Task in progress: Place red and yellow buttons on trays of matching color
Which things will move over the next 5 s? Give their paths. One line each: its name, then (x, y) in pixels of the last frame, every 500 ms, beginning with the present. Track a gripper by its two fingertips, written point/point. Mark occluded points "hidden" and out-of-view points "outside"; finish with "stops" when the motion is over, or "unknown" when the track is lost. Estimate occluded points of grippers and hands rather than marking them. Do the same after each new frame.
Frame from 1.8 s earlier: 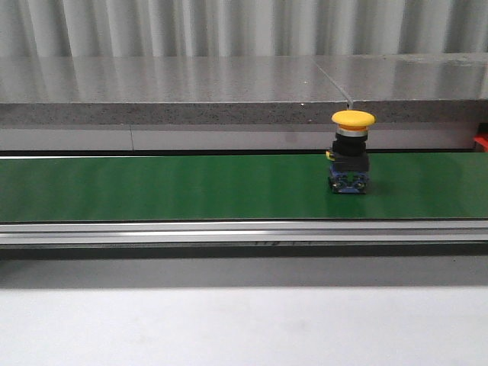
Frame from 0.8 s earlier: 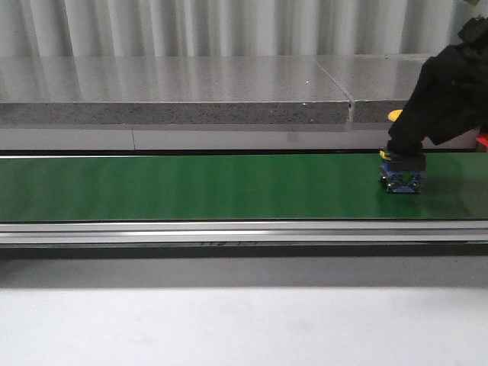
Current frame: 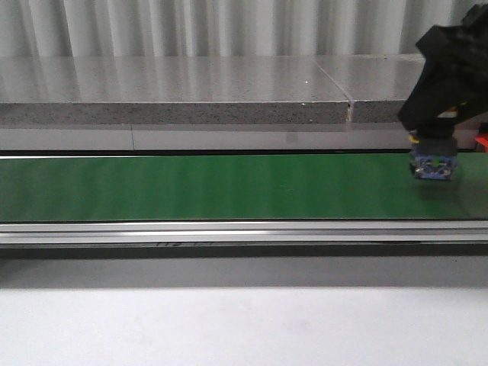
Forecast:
robot's right gripper: (408, 121)/(430, 124) outside outside outside outside outside outside outside outside outside outside

